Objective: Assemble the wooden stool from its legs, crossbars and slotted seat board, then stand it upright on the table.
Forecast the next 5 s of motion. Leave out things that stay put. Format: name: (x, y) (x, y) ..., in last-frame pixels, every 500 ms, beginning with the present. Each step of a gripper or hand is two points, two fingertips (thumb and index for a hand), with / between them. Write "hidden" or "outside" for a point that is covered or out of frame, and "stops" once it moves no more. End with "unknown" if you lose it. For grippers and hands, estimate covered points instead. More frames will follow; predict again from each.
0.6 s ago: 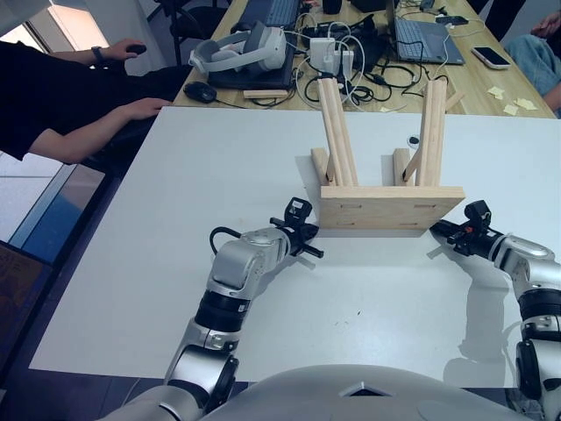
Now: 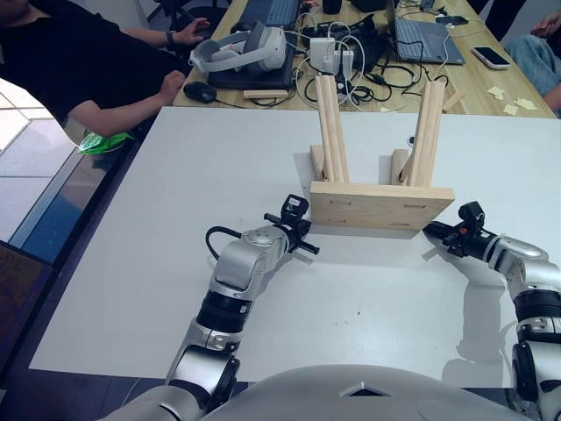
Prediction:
wooden stool: (376, 161) (375, 161) (375, 161) (374, 161) (374, 160) (374, 159) (375, 156) (377, 151) (380, 146) (384, 133) (381, 122)
left gripper: (309, 222)/(310, 225) (308, 221)/(310, 223) (307, 220)/(310, 222) (307, 218)/(309, 221) (306, 218)/(308, 221) (305, 218)/(307, 221) (304, 213)/(305, 216) (302, 200)/(303, 203) (301, 188)/(302, 190) (302, 161)/(303, 164) (299, 147)/(301, 150)
right gripper: (423, 230)/(425, 227) (423, 229)/(425, 227) (423, 229)/(425, 226) (422, 228)/(424, 225) (427, 226)/(428, 223) (431, 223)/(432, 220) (434, 219)/(436, 216) (437, 213)/(438, 210) (439, 207)/(441, 203) (446, 193)/(448, 189) (452, 174)/(454, 171)
human hand on the left: (179, 77)/(185, 77) (174, 78)/(180, 81) (169, 80)/(175, 84) (164, 81)/(170, 88) (161, 77)/(167, 84) (157, 73)/(164, 81) stops
human hand with wristwatch on the right: (202, 39)/(209, 25) (207, 37)/(215, 26) (212, 36)/(220, 27) (217, 34)/(225, 29) stops

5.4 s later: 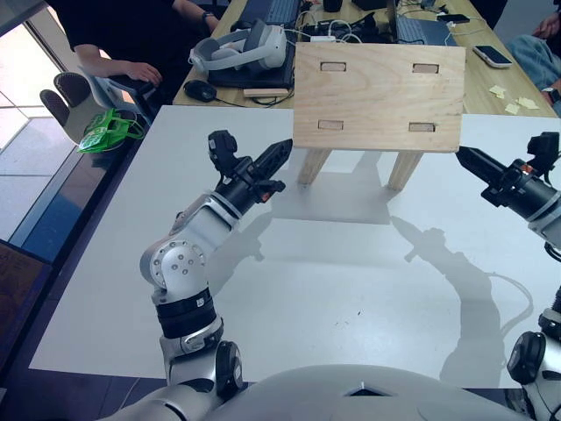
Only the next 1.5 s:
wooden stool: (372, 117) (366, 135) stops
left gripper: (290, 139)/(293, 141) (286, 123)/(288, 125) (271, 134)/(274, 135) (256, 146)/(259, 146)
right gripper: (456, 152)/(458, 148) (454, 140)/(457, 137) (451, 150)/(455, 147) (449, 159)/(452, 158)
human hand on the left: (155, 70)/(162, 79) (160, 68)/(167, 77) (199, 44)/(209, 50) (239, 20)/(252, 23)
human hand with wristwatch on the right: (217, 32)/(227, 29) (219, 32)/(229, 29) (221, 26)/(231, 22) (223, 20)/(232, 15)

